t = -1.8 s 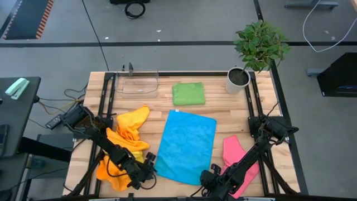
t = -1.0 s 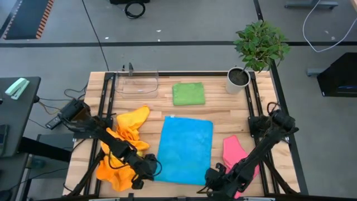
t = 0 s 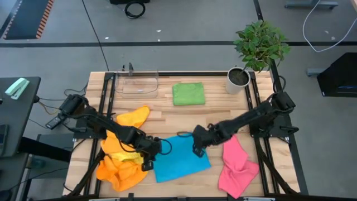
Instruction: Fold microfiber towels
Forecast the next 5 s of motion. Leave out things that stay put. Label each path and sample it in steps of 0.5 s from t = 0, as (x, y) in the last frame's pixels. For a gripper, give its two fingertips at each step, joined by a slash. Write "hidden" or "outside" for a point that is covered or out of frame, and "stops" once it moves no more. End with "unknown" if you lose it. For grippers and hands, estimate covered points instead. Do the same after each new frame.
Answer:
blue microfiber towel: (180, 159) (181, 156) (181, 153) (181, 150) (181, 149) (181, 149) (182, 147) (183, 140) (182, 140) (181, 143) (181, 143)
robot's left gripper: (155, 160)/(155, 160) (158, 147)/(158, 147) (156, 146)/(156, 146) (156, 142)/(156, 142) (153, 136)/(154, 139) (160, 144)/(160, 144) (159, 146)/(159, 147) (164, 147)/(164, 148) (163, 148)/(163, 148) (172, 153)/(172, 154) (173, 132)/(173, 132)
robot's right gripper: (198, 143)/(198, 143) (198, 135)/(198, 135) (200, 134)/(200, 134) (200, 130)/(200, 130) (198, 127)/(200, 124) (200, 141)/(200, 141) (206, 147)/(206, 147) (199, 119)/(199, 119) (205, 139)/(205, 139) (206, 128)/(206, 128) (201, 129)/(201, 129)

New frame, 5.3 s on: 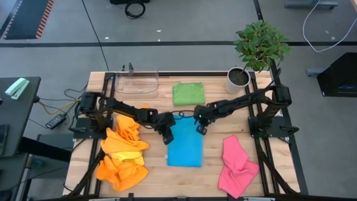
robot's left gripper: (172, 137)/(173, 137) (174, 143)/(174, 143) (177, 158)/(177, 158) (175, 161)/(175, 161) (176, 165)/(174, 170) (176, 163)/(172, 172) (175, 164)/(172, 171) (176, 165)/(173, 173) (174, 166)/(173, 171) (172, 167)/(171, 171) (171, 174)/(170, 174)
robot's right gripper: (200, 122)/(200, 122) (201, 142)/(201, 142) (206, 160)/(206, 160) (207, 165)/(206, 164) (208, 167)/(207, 164) (208, 167)/(206, 159) (208, 167)/(206, 160) (208, 166)/(206, 160) (208, 166)/(206, 159) (206, 166)/(205, 160) (206, 163)/(206, 162)

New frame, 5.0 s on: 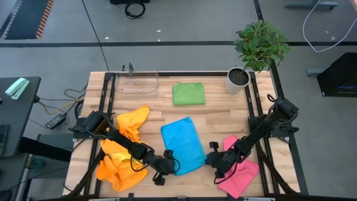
blue microfiber towel: (184, 146) (183, 150) (182, 148) (182, 141) (179, 137) (178, 135) (177, 133) stops
robot's left gripper: (171, 174)/(170, 174) (170, 175)/(170, 176) (167, 165)/(167, 165) (167, 140)/(167, 140) (165, 137)/(165, 137) (165, 133)/(165, 133) (165, 133)/(165, 133) (165, 133)/(165, 133) (158, 133)/(159, 134) (153, 131)/(155, 132) (165, 134)/(165, 134)
robot's right gripper: (206, 163)/(206, 162) (205, 171)/(205, 169) (199, 151)/(199, 150) (195, 132)/(195, 131) (189, 125)/(190, 124) (187, 120)/(187, 119) (184, 119)/(184, 117) stops

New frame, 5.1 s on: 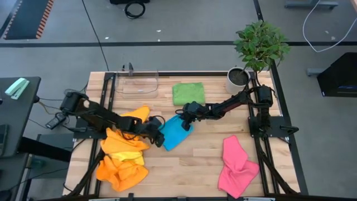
robot's left gripper: (164, 135)/(164, 135) (160, 131)/(160, 131) (159, 131)/(160, 131) (160, 132)/(160, 132) (159, 133)/(159, 133) (171, 139)/(171, 139) (168, 149)/(168, 149) (167, 153)/(167, 155) (167, 152)/(163, 161) (166, 151)/(163, 159) (168, 151)/(166, 158)
robot's right gripper: (182, 119)/(182, 118) (182, 119)/(182, 118) (183, 112)/(185, 109) (188, 132)/(188, 132) (191, 136)/(191, 136) (190, 134)/(190, 134) (191, 140)/(191, 140) (194, 148)/(194, 146) (196, 151)/(194, 145) (193, 147)/(191, 141) (193, 148)/(191, 142)

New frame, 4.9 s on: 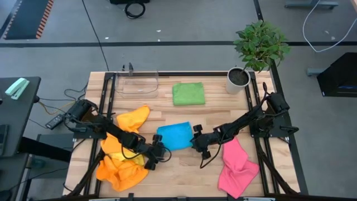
blue microfiber towel: (176, 137) (176, 137) (176, 137) (177, 137) (184, 119) (189, 84) (190, 89) (189, 78) (187, 78) (187, 86) (188, 89)
robot's left gripper: (166, 150)/(164, 158) (164, 149)/(162, 156) (163, 148)/(162, 154) (163, 149)/(163, 149) (172, 119)/(172, 119) (176, 82)/(176, 82) (179, 98)/(179, 98) (179, 79)/(179, 80) (174, 70)/(174, 70) (174, 86)/(174, 87) (174, 95)/(174, 96)
robot's right gripper: (193, 148)/(191, 142) (193, 148)/(191, 142) (193, 148)/(191, 143) (193, 145)/(192, 145) (199, 116)/(199, 116) (204, 77)/(204, 77) (205, 100)/(205, 100) (202, 80)/(202, 80) (201, 72)/(201, 72) (202, 88)/(202, 88) (202, 98)/(202, 97)

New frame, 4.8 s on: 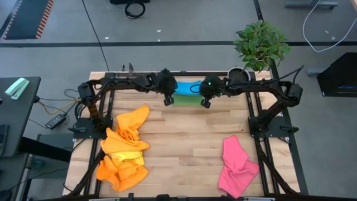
pink microfiber towel: (237, 167) (237, 167) (237, 167) (237, 167) (237, 167) (237, 167) (237, 167) (237, 167) (231, 165) (225, 162) (223, 161)
robot's left gripper: (174, 92)/(174, 92) (174, 97)/(174, 98) (171, 94)/(173, 100) (175, 100)/(176, 100) (173, 98)/(173, 98) (143, 116)/(145, 118) (158, 119)/(160, 124) (166, 131)/(166, 137) (164, 139)/(167, 144) (194, 133)/(197, 139) (206, 125)/(207, 132)
robot's right gripper: (201, 94)/(201, 94) (201, 100)/(201, 100) (200, 102)/(202, 96) (201, 87)/(201, 87) (203, 81)/(203, 81) (193, 118)/(193, 118) (223, 141)/(223, 141) (228, 150)/(229, 150) (192, 147)/(192, 146) (228, 144)/(229, 142) (243, 152)/(247, 149)

